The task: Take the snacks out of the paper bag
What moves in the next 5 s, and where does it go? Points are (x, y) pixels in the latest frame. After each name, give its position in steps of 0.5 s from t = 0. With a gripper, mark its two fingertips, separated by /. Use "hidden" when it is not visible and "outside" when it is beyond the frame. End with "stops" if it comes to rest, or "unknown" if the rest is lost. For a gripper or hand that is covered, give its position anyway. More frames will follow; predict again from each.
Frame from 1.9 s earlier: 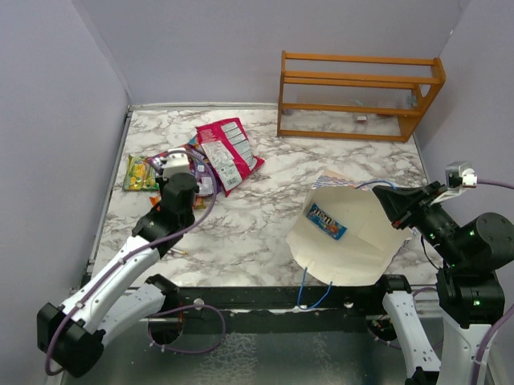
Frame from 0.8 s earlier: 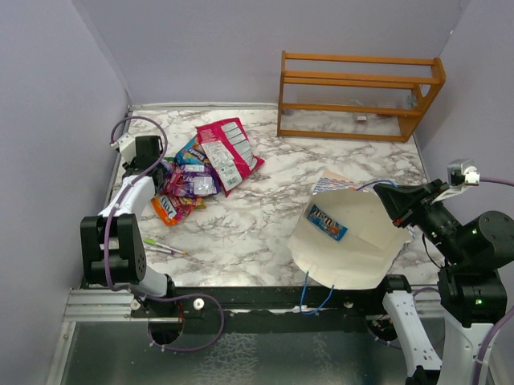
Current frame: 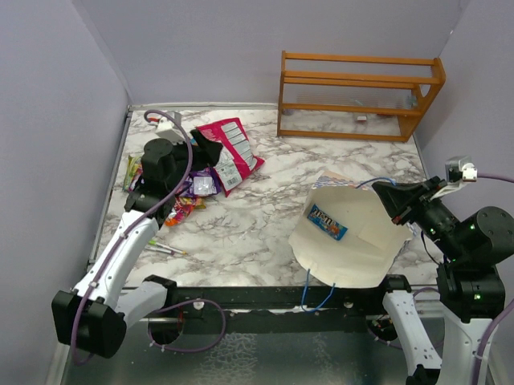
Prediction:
blue M&M's packet: (327, 222) (325, 219) (323, 217) (325, 217) (326, 216) (327, 215) (349, 220) hidden hidden (350, 227) hidden
left gripper: (195, 129)/(222, 146) (284, 213)/(293, 242) (305, 248)/(309, 277) (325, 264)/(340, 291) (337, 239)/(353, 257) (337, 218)/(356, 232) (346, 210)/(361, 223) (335, 204)/(354, 215) (340, 201)/(362, 220) (343, 202)/(367, 227) (339, 205)/(364, 233)
right gripper: (372, 185)/(374, 183) (351, 219)/(354, 216) (349, 223)/(351, 220) (352, 213)/(354, 210) (353, 211)/(355, 208) (353, 211)/(356, 208) (355, 211)/(357, 208) stops

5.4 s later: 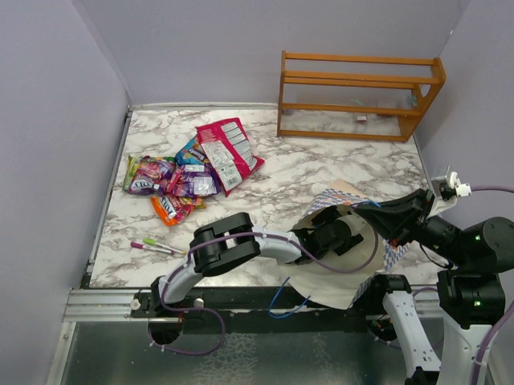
checkered paper bag: (344, 244) (343, 245) (341, 245) (337, 245) (338, 242) (343, 233) (354, 214) (367, 207) (376, 207) stops
blue M&M's packet: hidden (323, 227) (321, 227) (318, 229) (327, 241) (320, 249) (269, 197) (212, 162) (179, 160) (172, 170) hidden
left gripper: (335, 207)/(362, 237) (331, 208)/(360, 239) (326, 211)/(356, 238) (321, 219)/(335, 231) (327, 234)/(331, 241) (319, 243)/(321, 250) (266, 195)/(271, 202) (209, 162)/(215, 165) (176, 159)/(183, 160) (161, 163)/(184, 162) (172, 152)/(208, 152)
right gripper: (353, 209)/(356, 206) (353, 210)/(355, 207) (353, 210)/(355, 207) (353, 210)/(355, 206) (356, 205)/(358, 201) (362, 193)/(364, 190) (390, 170)/(393, 167) (400, 168)/(405, 152) (408, 158)/(438, 151) (410, 158)/(457, 156) (408, 171)/(453, 164)

